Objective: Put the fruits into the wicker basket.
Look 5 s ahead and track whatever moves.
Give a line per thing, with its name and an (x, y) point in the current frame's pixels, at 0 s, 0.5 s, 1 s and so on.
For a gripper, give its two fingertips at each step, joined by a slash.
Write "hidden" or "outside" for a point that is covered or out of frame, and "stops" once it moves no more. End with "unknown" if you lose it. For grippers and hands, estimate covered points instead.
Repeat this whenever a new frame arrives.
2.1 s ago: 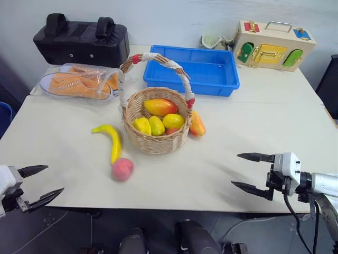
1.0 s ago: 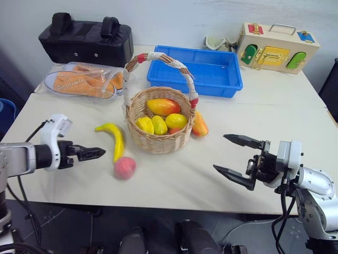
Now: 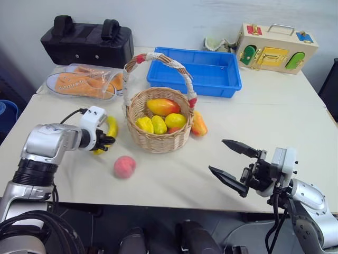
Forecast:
yellow banana: (107, 134) (88, 102) (153, 106) (170, 123) (164, 124) stops
pink peach: (125, 167) (127, 166) (127, 166) (126, 166) (126, 166) (126, 166) (135, 148) (144, 125) (154, 103) (162, 108) (166, 108)
left gripper: (112, 139)/(116, 140) (89, 107)/(94, 115) (143, 109)/(147, 120) (160, 105)/(160, 126) (127, 111)/(132, 140) (44, 162)/(55, 180) (87, 140)/(96, 160) (122, 115)/(132, 136) (157, 91)/(167, 111) (148, 100)/(156, 123) (131, 104)/(139, 132)
right gripper: (221, 140)/(208, 166) (227, 151)/(214, 176) (256, 146)/(237, 167) (261, 152)/(240, 172) (248, 132)/(233, 157) (223, 131)/(215, 159) (228, 134)/(218, 161) (237, 135)/(224, 159) (247, 135)/(229, 158) (251, 138)/(233, 159) (259, 143)/(238, 162)

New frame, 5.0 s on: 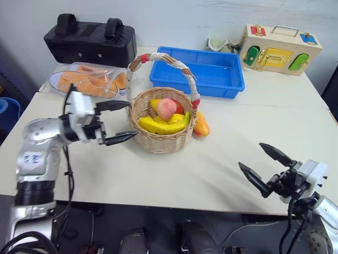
yellow banana: (164, 126) (161, 127) (159, 127) (157, 127) (155, 127) (150, 127) (152, 128) (154, 128) (155, 128) (154, 129) (152, 129)
pink peach: (166, 108) (162, 109) (160, 109) (158, 109) (156, 108) (151, 107) stops
orange-yellow mango: (200, 123) (197, 123) (195, 123) (201, 119) (199, 116) (156, 117) (143, 115) stops
wicker basket: (163, 112) (159, 112) (156, 112) (154, 112) (152, 112) (146, 112) stops
left gripper: (131, 104)/(139, 132) (105, 127)/(114, 150) (113, 128)/(122, 152) (116, 128)/(124, 153) (115, 128)/(124, 153) (102, 125)/(115, 149) (97, 117)/(114, 142) (99, 124)/(113, 149) (103, 121)/(116, 145) (105, 121)/(117, 144) (105, 123)/(118, 147)
right gripper: (259, 143)/(238, 162) (259, 144)/(237, 160) (216, 118)/(201, 134) (210, 117)/(199, 130) (204, 115)/(196, 128) (167, 111)/(157, 132) (154, 105)/(143, 129) (184, 112)/(177, 140) (190, 95)/(181, 120) (181, 92)/(175, 112) (172, 94)/(169, 106)

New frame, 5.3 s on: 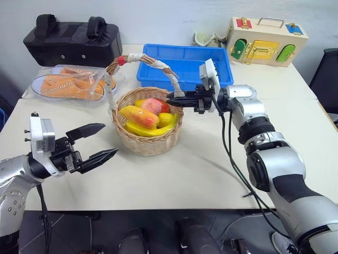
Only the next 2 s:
yellow banana: (151, 130) (185, 126) (227, 121) (253, 118) (254, 119)
pink peach: (151, 108) (193, 109) (245, 110) (277, 110) (279, 111)
orange-yellow mango: (139, 116) (178, 113) (227, 110) (257, 108) (258, 110)
wicker basket: (147, 113) (189, 112) (242, 110) (273, 110) (275, 111)
left gripper: (106, 125)/(118, 149) (115, 121)/(127, 145) (128, 115)/(137, 139) (129, 116)/(137, 138) (107, 131)/(116, 150)
right gripper: (166, 96)/(166, 102) (212, 101)/(209, 105) (269, 106)/(263, 109) (308, 112)/(294, 118) (327, 116)/(302, 137)

